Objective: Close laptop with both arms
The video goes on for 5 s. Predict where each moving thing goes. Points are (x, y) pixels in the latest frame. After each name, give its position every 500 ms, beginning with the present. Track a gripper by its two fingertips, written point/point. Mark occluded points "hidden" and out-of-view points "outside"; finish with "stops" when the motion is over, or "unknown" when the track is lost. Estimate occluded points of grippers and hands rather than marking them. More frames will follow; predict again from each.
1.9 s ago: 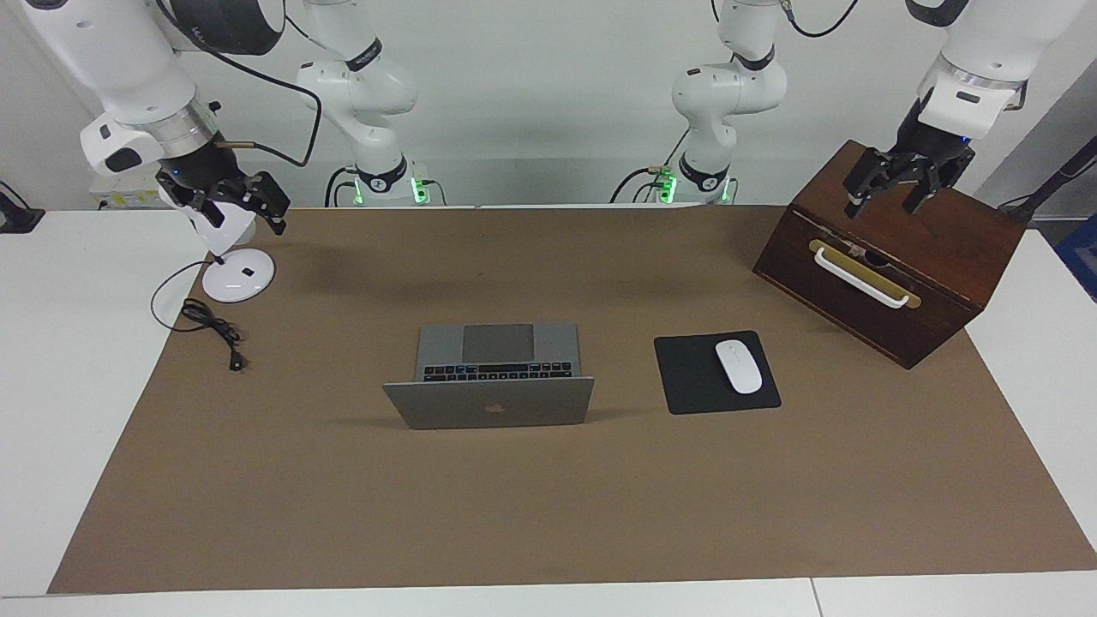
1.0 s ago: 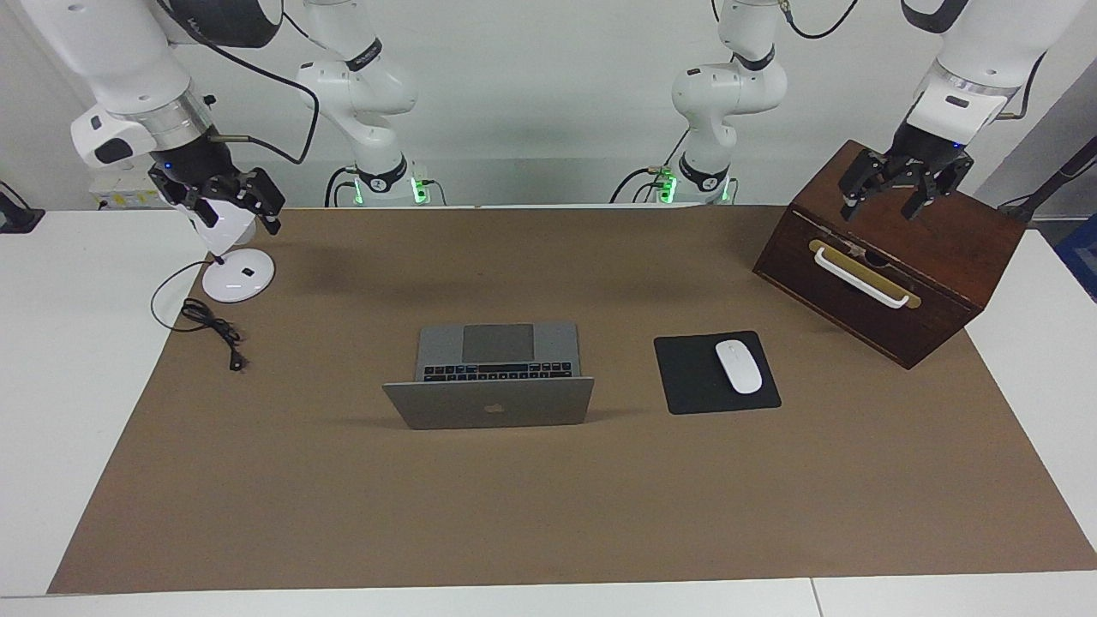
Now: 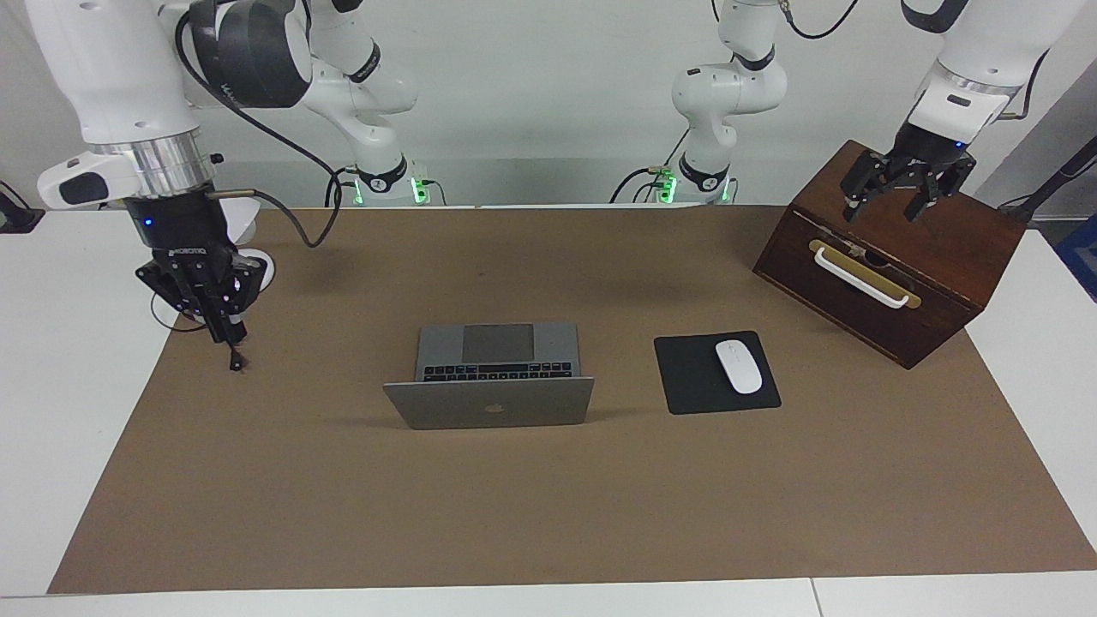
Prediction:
robot's left gripper: (854, 217)/(910, 215) (846, 226)/(905, 225) (835, 227)/(894, 228) (841, 237)/(860, 237) (777, 264)/(778, 264) (696, 265)/(697, 265) (636, 279)/(637, 279) (590, 311)/(590, 311) (585, 331)/(585, 332) (572, 343)/(572, 343) (561, 341)/(562, 341)
robot's right gripper: (222, 340)/(239, 340) (264, 412)/(265, 412) (358, 454)/(359, 454) (439, 454)/(439, 454) (475, 458)/(475, 458) (479, 444)/(480, 444) (476, 430)/(476, 430) (466, 419)/(467, 418) (474, 407)/(474, 407) (472, 396)/(473, 396) (472, 395)/(473, 395)

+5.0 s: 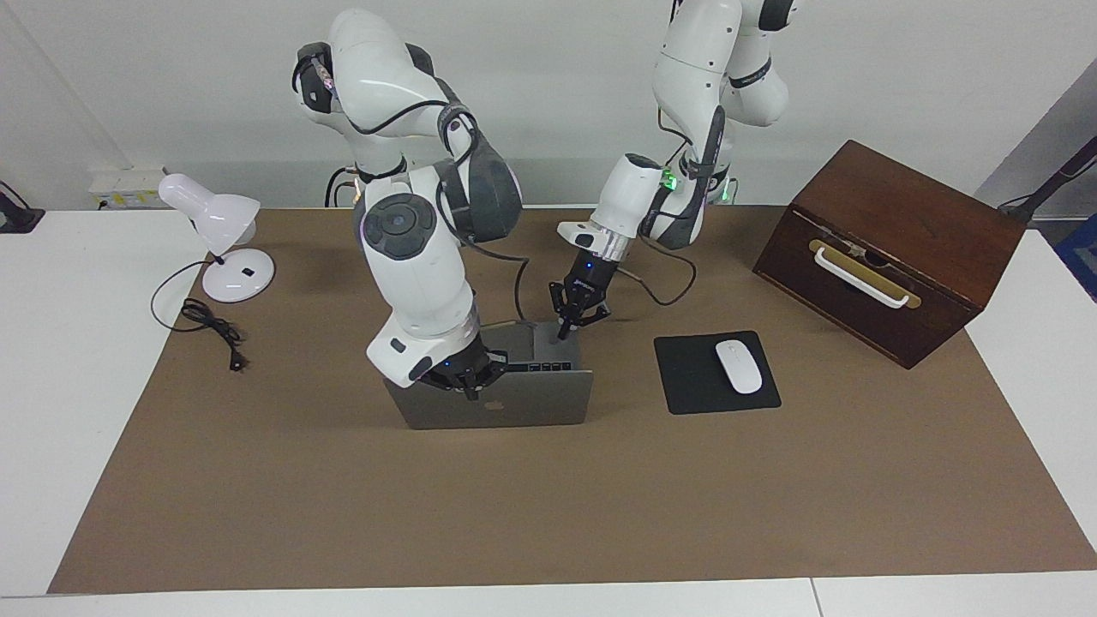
robot's right gripper: (472, 395)/(473, 395) (472, 391)/(473, 391) (474, 375)/(475, 375) (487, 370)/(487, 370) (494, 368)/(495, 368) (499, 370)/(500, 370) (508, 374)/(509, 374) (511, 376)/(512, 376) (511, 376)/(511, 376) (507, 376)/(508, 376) (491, 372)/(492, 372)

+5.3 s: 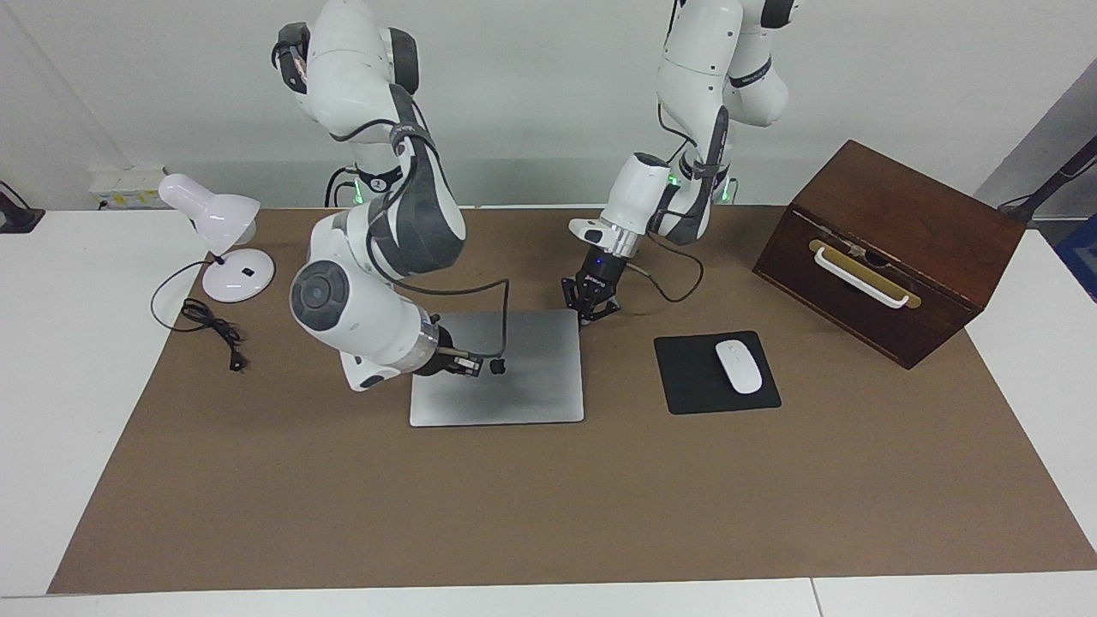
robot's left gripper: (574, 335)/(575, 335) (600, 324)/(600, 324) (646, 271)/(647, 271) (687, 236)/(701, 241) (745, 230)/(802, 241) (817, 213)/(878, 219) (848, 213)/(910, 218) (840, 220)/(900, 225) stops
robot's right gripper: (466, 371)/(466, 371) (407, 340)/(408, 340) (319, 284)/(320, 284) (279, 218)/(280, 218) (288, 236)/(289, 236) (251, 243)/(262, 244) (215, 246)/(271, 252) (209, 243)/(270, 248) (197, 244)/(260, 246) (209, 242)/(272, 244) (220, 231)/(281, 232)

